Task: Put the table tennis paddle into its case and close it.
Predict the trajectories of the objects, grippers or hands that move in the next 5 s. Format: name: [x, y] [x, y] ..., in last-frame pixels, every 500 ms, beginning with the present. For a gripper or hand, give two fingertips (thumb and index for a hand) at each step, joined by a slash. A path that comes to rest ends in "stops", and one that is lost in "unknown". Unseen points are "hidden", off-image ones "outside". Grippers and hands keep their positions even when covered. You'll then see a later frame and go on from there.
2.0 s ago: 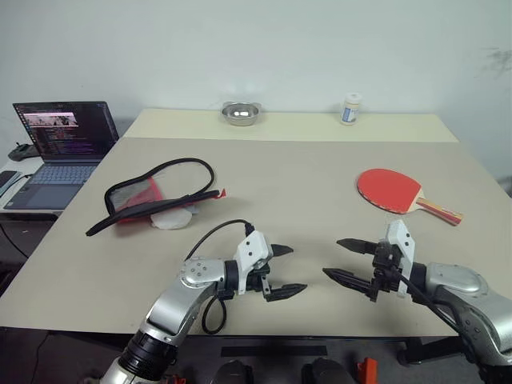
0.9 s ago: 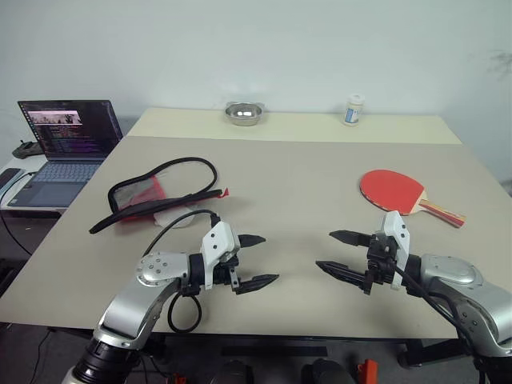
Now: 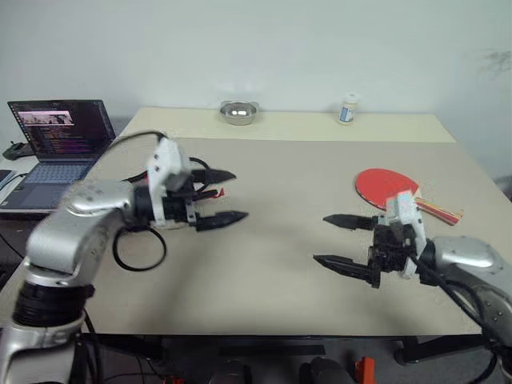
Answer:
red and black paddle case: [157, 194] [157, 194] [158, 195] [165, 197] [204, 198] [258, 200] [264, 196] [261, 206] stops
left gripper: [237, 177]/[249, 214] [196, 185]/[210, 217] [191, 201]/[204, 227] [207, 215]/[211, 220] [265, 208]/[268, 212] [335, 179]/[338, 185] [342, 190]/[345, 194] [329, 174]/[354, 188] [277, 155]/[297, 172] [232, 182]/[239, 214] [218, 187]/[225, 221]
right gripper: [322, 219]/[313, 257] [324, 206]/[321, 253] [328, 202]/[326, 249] [337, 181]/[334, 228] [346, 174]/[343, 218] [355, 182]/[353, 225] [360, 187]/[359, 232] [374, 174]/[367, 216] [358, 189]/[344, 218] [304, 243]/[288, 245] [258, 235]/[261, 244]

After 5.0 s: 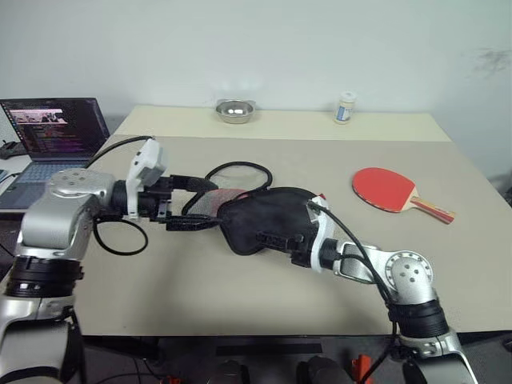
red and black paddle case: [261, 207] [261, 207] [261, 207] [261, 206] [285, 211] [322, 222] stops
left gripper: [218, 187]/[225, 221] [214, 201]/[219, 235] [219, 202]/[223, 238] [224, 204]/[226, 240] [236, 210]/[242, 244] [243, 208]/[248, 242] [246, 207]/[251, 241] [253, 199]/[261, 233] [268, 182]/[278, 216] [281, 177]/[290, 212] [278, 176]/[287, 211]
right gripper: [258, 235]/[261, 244] [261, 247]/[258, 252] [252, 235]/[255, 241] [261, 229]/[263, 233] [317, 229]/[318, 233] [340, 242]/[342, 246] [354, 234]/[356, 238] [392, 207]/[378, 218] [433, 193]/[408, 209] [436, 195]/[421, 216] [424, 193]/[414, 212]

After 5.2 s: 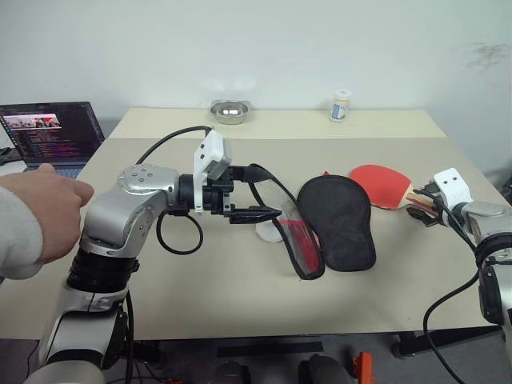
red table tennis paddle: [389, 190] [389, 190] [389, 190] [389, 190] [389, 190] [389, 190] [389, 190] [389, 190] [385, 190] [367, 185] [362, 183]
right gripper: [416, 192]/[406, 209] [416, 191]/[407, 211] [416, 190]/[409, 210] [413, 194]/[403, 222] [424, 192]/[410, 218] [442, 193]/[436, 217] [440, 188]/[431, 213] [438, 187]/[424, 213] [434, 190]/[414, 214] [416, 205]/[393, 216] [407, 203]/[386, 215]
human hand on the left: [46, 166]/[90, 194] [55, 155]/[91, 186] [61, 139]/[92, 173] [56, 159]/[81, 181] [29, 150]/[76, 183] [65, 152]/[104, 186] [66, 156]/[97, 190] [61, 172]/[86, 205] [31, 190]/[57, 222] outside outside

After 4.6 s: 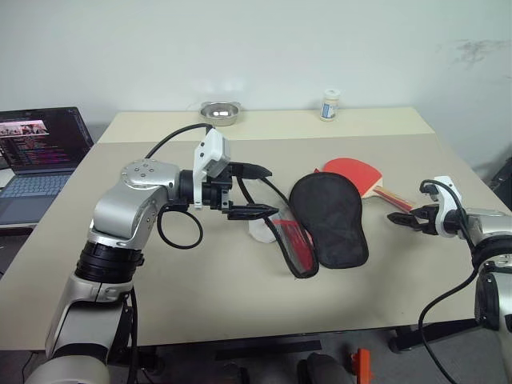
red and black paddle case: [310, 222] [311, 222] [312, 222] [310, 222] [310, 228] [303, 242] [299, 244] stops
red table tennis paddle: [362, 183] [362, 183] [362, 183] [364, 180] [374, 185] [391, 205] [392, 206] [389, 205] [396, 192] [364, 192] [327, 213]
blue and white round zipper charm: [266, 226] [266, 226] [266, 226] [266, 226] [267, 228] [266, 235] stops
left gripper: [272, 174]/[279, 210] [272, 174]/[279, 210] [271, 174]/[278, 210] [271, 174]/[278, 210] [274, 174]/[281, 209] [281, 174]/[289, 208] [282, 174]/[290, 208] [281, 174]/[289, 208] [276, 171]/[284, 204] [248, 179]/[254, 213] [238, 185]/[240, 221]
right gripper: [410, 210]/[387, 216] [406, 201]/[386, 214] [402, 192]/[385, 212] [401, 196]/[388, 210] [413, 212]/[401, 219] [436, 235]/[423, 245] [423, 224]/[408, 239] [410, 216]/[397, 229] [412, 210]/[403, 215] [381, 217]/[371, 220] [347, 238]/[337, 242]

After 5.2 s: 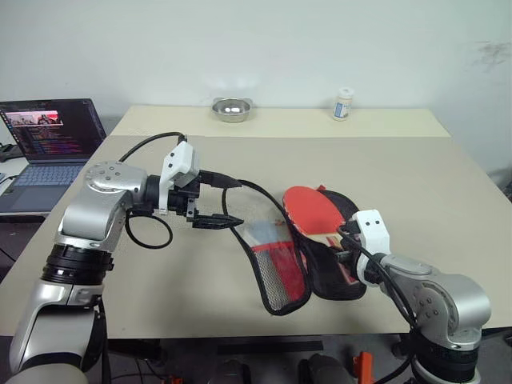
red and black paddle case: [299, 244] [301, 243] [301, 243] [302, 242] [301, 243] [301, 243] [303, 242] [305, 242] [306, 242] [323, 241] [337, 242]
red table tennis paddle: [319, 223] [320, 224] [323, 224] [328, 225] [332, 228] [332, 230] [333, 231] [334, 232] stops
left gripper: [242, 186]/[244, 222] [246, 181]/[249, 217] [247, 181]/[250, 217] [252, 180]/[254, 216] [256, 180]/[258, 216] [258, 180]/[260, 216] [259, 184]/[262, 219] [256, 197]/[260, 229] [252, 210]/[258, 240] [291, 210]/[298, 239] [317, 207]/[324, 237]
right gripper: [340, 246]/[330, 252] [340, 247]/[330, 253] [343, 248]/[331, 256] [347, 248]/[336, 254] [349, 252]/[336, 259] [351, 256]/[335, 262] [356, 248]/[339, 261] [366, 228]/[353, 257] [376, 208]/[367, 252] [391, 204]/[380, 249] [403, 208]/[386, 245]

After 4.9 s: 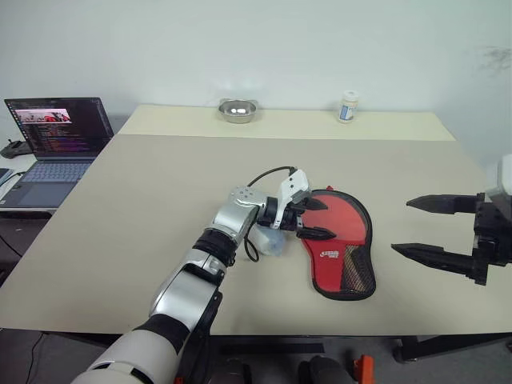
red and black paddle case: [337, 242] [337, 242] [337, 242] [332, 241] [306, 243] [291, 259] [289, 273] stops
red table tennis paddle: [336, 234] [336, 234] [336, 234] [331, 234] [306, 235] [290, 249] [288, 261] stops
blue and white round zipper charm: [268, 238] [269, 237] [270, 237] [266, 238] [254, 239] [234, 248] [224, 254] [223, 254] [223, 254] [223, 254] [227, 250]
left gripper: [328, 208]/[336, 236] [273, 205]/[278, 239] [265, 202]/[270, 236] [268, 200]/[273, 235] [253, 214]/[255, 249] [250, 221]/[248, 258] [254, 222]/[250, 258] [251, 219]/[249, 256] [231, 217]/[236, 250] [212, 227]/[218, 258] [232, 230]/[239, 256]
right gripper: [406, 204]/[390, 246] [390, 224]/[367, 244] [380, 238]/[358, 252] [352, 250]/[348, 255] [324, 252]/[321, 256] [310, 268]/[307, 273] [312, 283]/[307, 289] [327, 278]/[313, 293] [288, 246]/[272, 273] [276, 245]/[262, 275] [278, 244]/[262, 273]

